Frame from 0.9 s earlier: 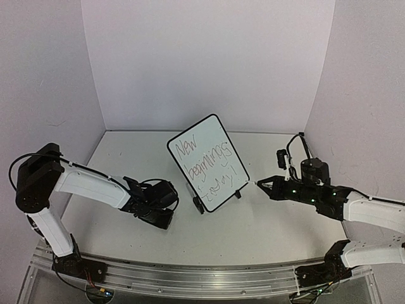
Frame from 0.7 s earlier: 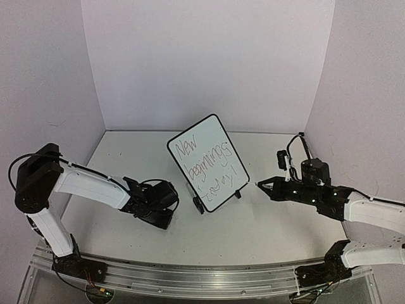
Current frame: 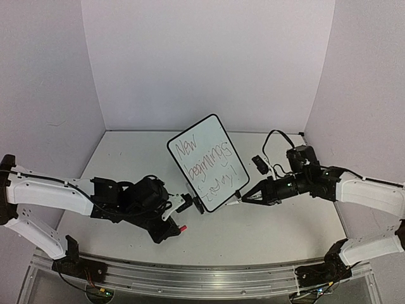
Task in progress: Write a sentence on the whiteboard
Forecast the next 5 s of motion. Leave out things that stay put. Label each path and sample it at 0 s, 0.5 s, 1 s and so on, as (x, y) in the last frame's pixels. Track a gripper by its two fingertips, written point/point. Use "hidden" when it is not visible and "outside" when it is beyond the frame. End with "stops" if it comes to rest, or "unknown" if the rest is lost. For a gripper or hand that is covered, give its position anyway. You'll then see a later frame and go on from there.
white marker pen: (244, 201) (232, 215) (226, 220) (223, 223) (222, 224) (221, 224) (220, 224) (221, 223) (223, 223) (229, 219) (245, 207)
red marker cap: (182, 229) (195, 232) (199, 235) (200, 235) (201, 235) (201, 234) (204, 232) (206, 231) (208, 230) (215, 225) (232, 211)
left gripper: (180, 233)/(178, 229) (192, 236)/(191, 231) (195, 238)/(195, 234) (197, 239)/(196, 234) (197, 239)/(196, 234) (198, 238)/(197, 234) (201, 236)/(200, 231) (203, 235)/(202, 230) (206, 235)/(204, 230) (202, 226)/(202, 221) (180, 195)/(180, 190)
right gripper: (242, 202)/(242, 199) (234, 215)/(232, 211) (228, 221)/(226, 217) (225, 223)/(224, 219) (224, 224)/(223, 220) (224, 225)/(222, 221) (222, 224)/(220, 221) (221, 225)/(219, 221) (220, 225)/(218, 221) (226, 221)/(224, 217) (246, 207)/(244, 203)

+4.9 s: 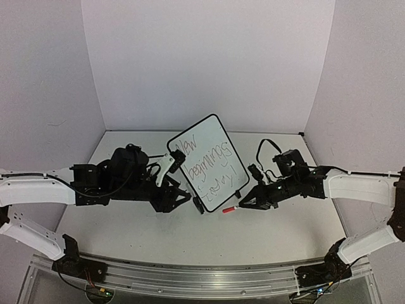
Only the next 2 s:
white marker pen: (242, 205) (255, 211) (259, 213) stops
red marker cap: (228, 210) (241, 213) (245, 215) stops
left gripper: (189, 199)/(189, 194) (156, 183)/(157, 178) (124, 172)/(126, 167) (107, 174)/(106, 164) (99, 184)/(95, 167)
right gripper: (240, 207)/(239, 203) (263, 205)/(256, 202) (282, 192)/(276, 189) (300, 187)/(294, 182) (317, 192)/(310, 186)

